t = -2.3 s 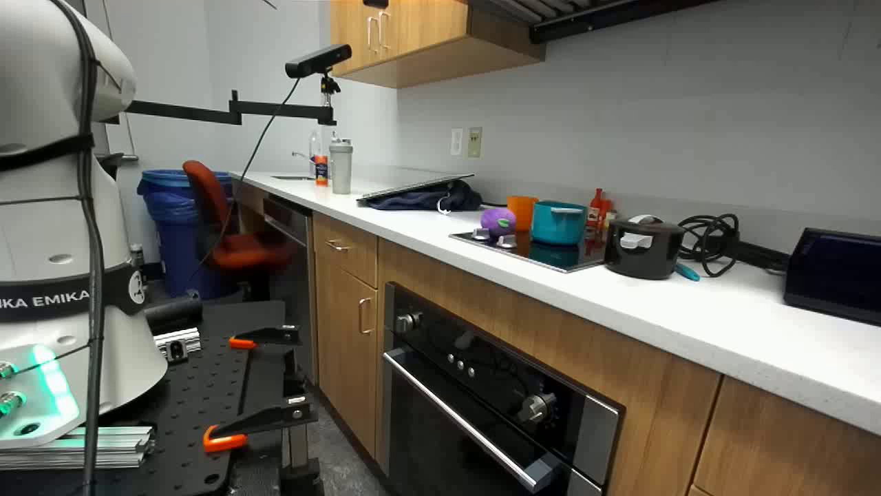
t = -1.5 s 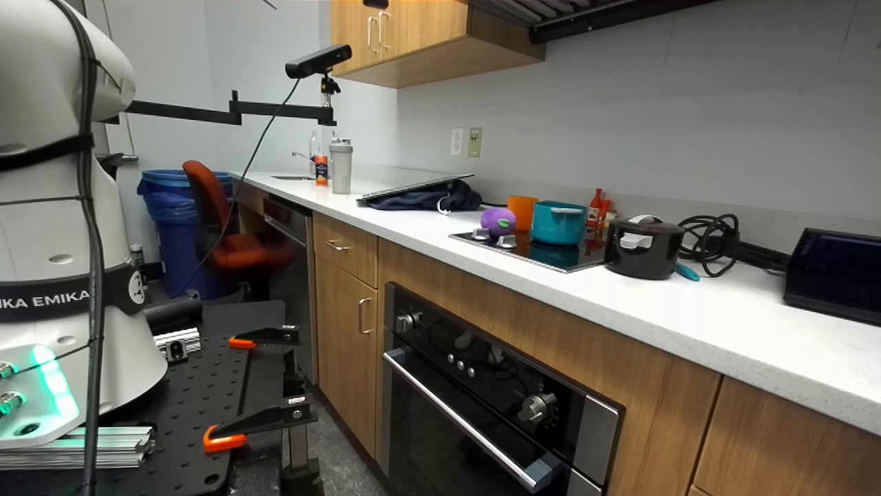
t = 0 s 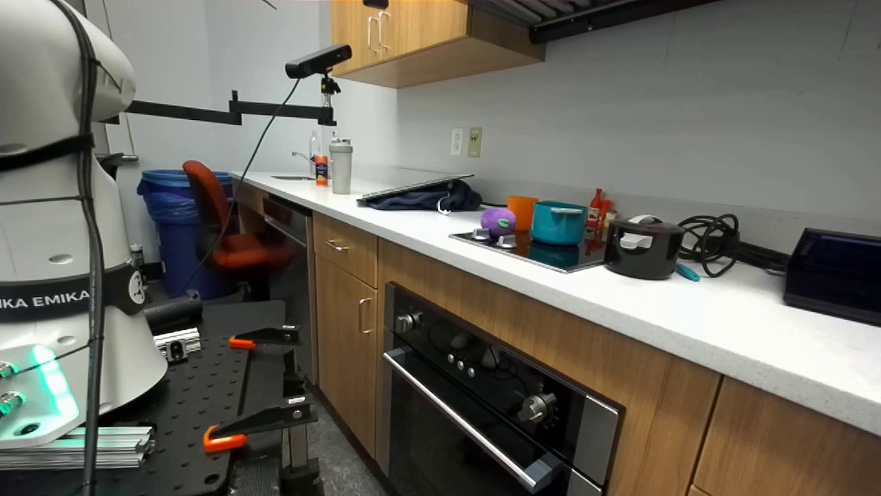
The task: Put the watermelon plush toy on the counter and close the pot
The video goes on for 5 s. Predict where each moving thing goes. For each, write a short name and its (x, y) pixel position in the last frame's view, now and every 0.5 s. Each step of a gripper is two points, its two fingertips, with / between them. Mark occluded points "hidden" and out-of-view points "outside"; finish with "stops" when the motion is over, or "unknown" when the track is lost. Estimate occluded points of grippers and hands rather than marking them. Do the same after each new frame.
gripper: outside/(378, 3) outside/(380, 9) (489, 1)/(429, 43) (531, 57)/(476, 80) (537, 72)/(483, 91) (535, 79)/(481, 97) (558, 99)/(504, 115) (589, 114)/(539, 126) (602, 125)/(554, 134) (603, 126)/(554, 135) (603, 145)/(555, 152)

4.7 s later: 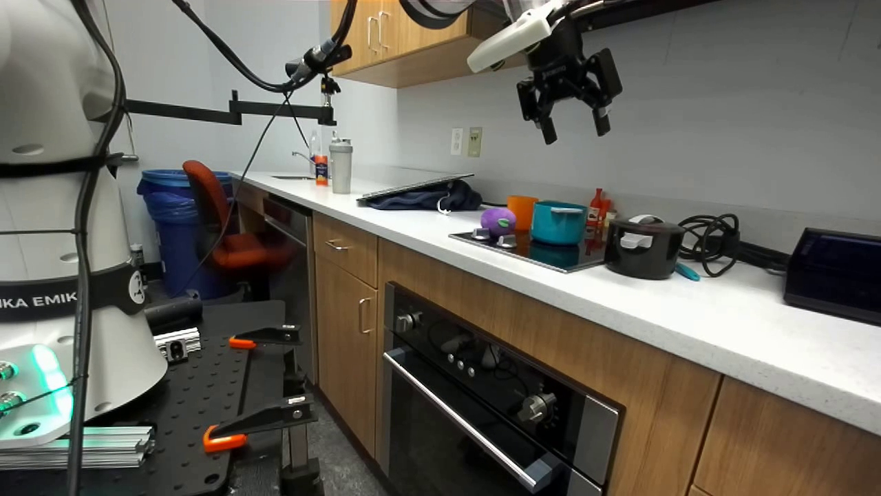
glass pot lid with gray handle: (646, 225) (646, 225) (646, 225) (646, 225) (646, 225) (646, 225) (651, 226) (655, 227) (658, 227) (661, 214) (649, 192)
gripper: (603, 133)/(555, 142) (608, 150)/(560, 157) (635, 164)/(586, 168) (654, 178)/(605, 181) (674, 182)/(626, 184) (670, 197)/(626, 196) (678, 212)/(635, 210) (670, 219)/(644, 218) (667, 219)/(660, 219) (669, 211)/(663, 211) (664, 177)/(657, 178)

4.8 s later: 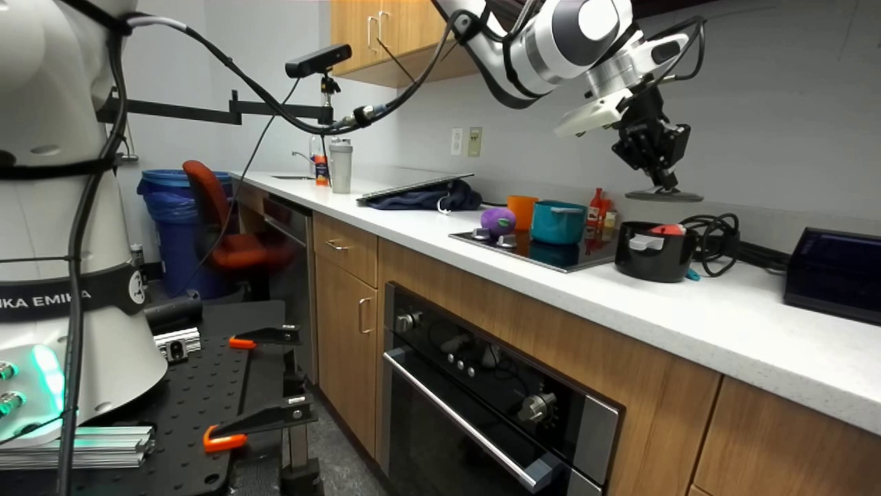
glass pot lid with gray handle: (663, 194) (627, 188) (586, 201) (562, 218) (555, 245) (560, 258) stops
gripper: (671, 188)/(665, 188) (637, 178)/(631, 179) (594, 194)/(589, 194) (570, 212)/(564, 212) (568, 228)/(558, 227) (582, 230)/(552, 227) (613, 206)/(575, 205) (650, 182)/(612, 183) (657, 200)/(621, 198) (675, 214)/(639, 211) (678, 226)/(646, 221)

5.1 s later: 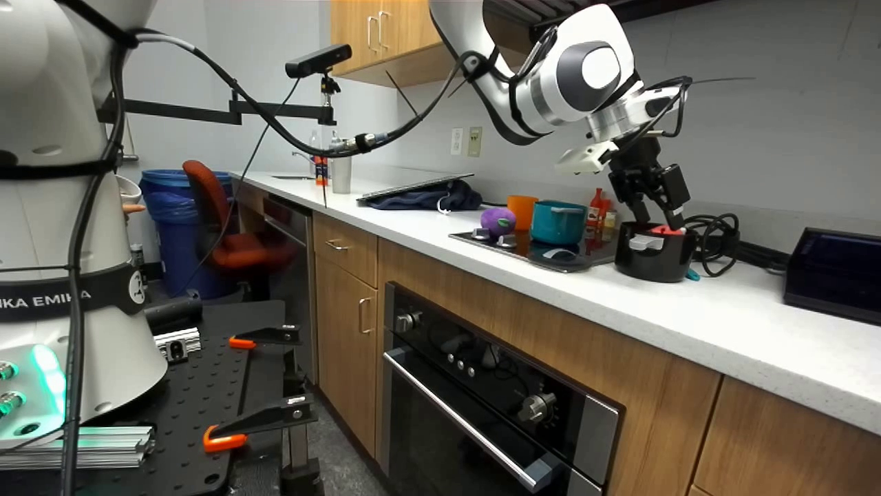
watermelon plush toy: (659, 245) hidden hidden hidden (671, 218) (699, 200) (717, 196) (712, 231) (706, 267) (706, 275) (707, 275)
gripper: (677, 228)/(645, 222) (666, 239)/(636, 232) (668, 246)/(653, 243) (673, 243)/(669, 242) (678, 207)/(675, 207) (706, 176)/(702, 176) (732, 182)/(727, 182) (715, 211)/(706, 212) (723, 213)/(685, 215) (720, 206)/(673, 210) (679, 183)/(637, 187)

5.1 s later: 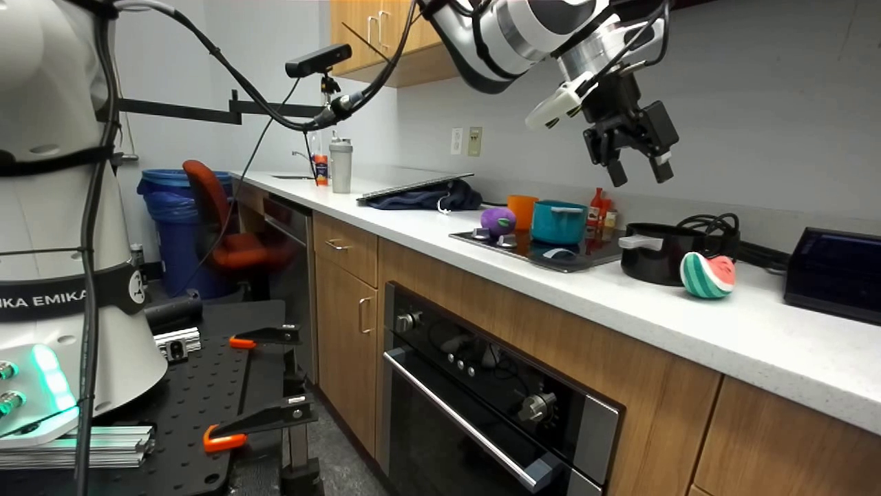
glass pot lid with gray handle: (560, 258) (560, 258) (560, 258) (560, 258) (560, 258) (560, 258) (562, 258) (564, 258) (567, 258) (577, 242) (587, 223)
gripper: (665, 180)/(624, 185) (619, 191)/(580, 193) (589, 208)/(553, 207) (574, 221)/(539, 218) (573, 235)/(538, 231) (575, 245)/(540, 240) (585, 248)/(549, 242) (584, 254)/(550, 248) (580, 254)/(565, 251) (579, 252)/(573, 251) (591, 230)/(585, 230)

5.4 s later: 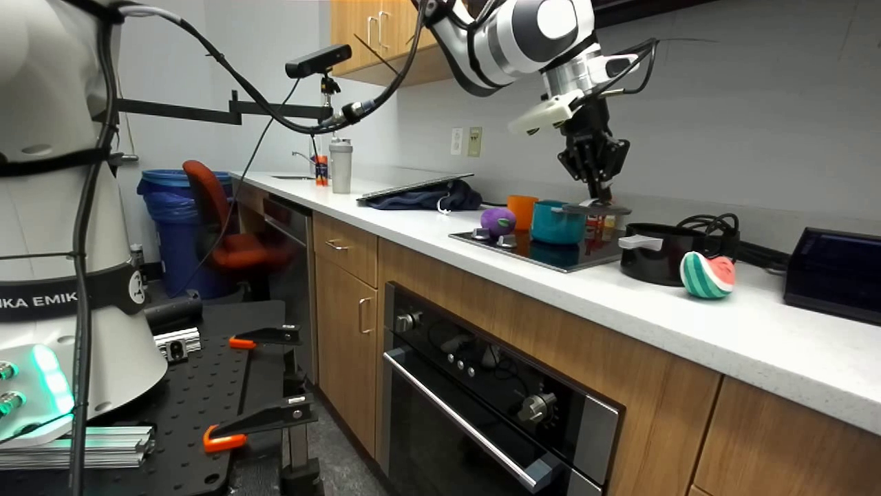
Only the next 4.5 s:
glass pot lid with gray handle: (596, 208) (622, 198) (648, 203) (653, 205) (655, 206) (657, 213) (658, 220) stops
gripper: (605, 202)/(599, 202) (632, 190)/(625, 190) (660, 195)/(652, 196) (666, 199)/(659, 199) (667, 200)/(660, 200) (666, 200)/(659, 201) (665, 201)/(656, 201) (676, 195)/(643, 197) (679, 190)/(639, 193) (691, 218)/(646, 219)

